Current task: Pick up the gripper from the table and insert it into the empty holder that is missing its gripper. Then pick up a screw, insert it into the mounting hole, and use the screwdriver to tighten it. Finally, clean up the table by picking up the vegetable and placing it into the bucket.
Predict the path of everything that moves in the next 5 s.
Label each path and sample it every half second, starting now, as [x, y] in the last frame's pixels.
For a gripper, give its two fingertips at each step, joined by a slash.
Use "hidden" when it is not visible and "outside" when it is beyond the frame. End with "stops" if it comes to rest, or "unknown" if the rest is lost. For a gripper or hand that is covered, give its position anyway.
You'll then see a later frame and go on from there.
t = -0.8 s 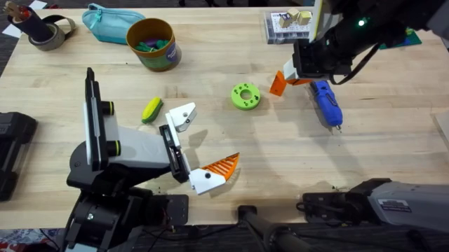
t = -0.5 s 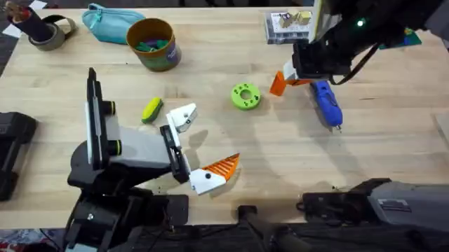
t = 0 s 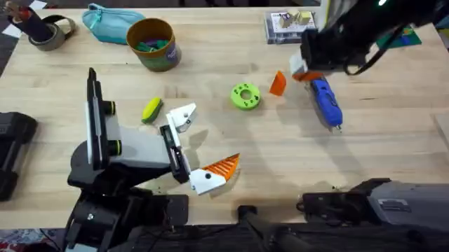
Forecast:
robot's right gripper: [297, 78]/[297, 78] [277, 60]/[311, 64] [277, 56]/[316, 74] [289, 48]/[312, 84] [293, 50]/[304, 88] [299, 48]/[304, 86] [292, 46]/[288, 79] [282, 43]/[278, 75] [280, 46]/[276, 77] [279, 53]/[276, 83] [281, 60]/[277, 88]

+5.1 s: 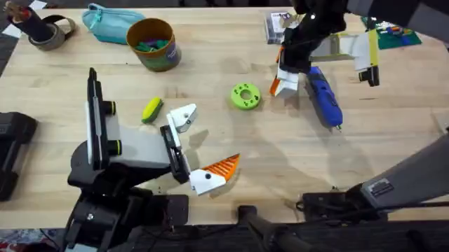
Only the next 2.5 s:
robot's right gripper: [280, 60]/[276, 89] [279, 62]/[275, 88] [278, 70]/[276, 92] [277, 70]/[275, 88] [277, 77]/[276, 83] [277, 80]/[277, 80]

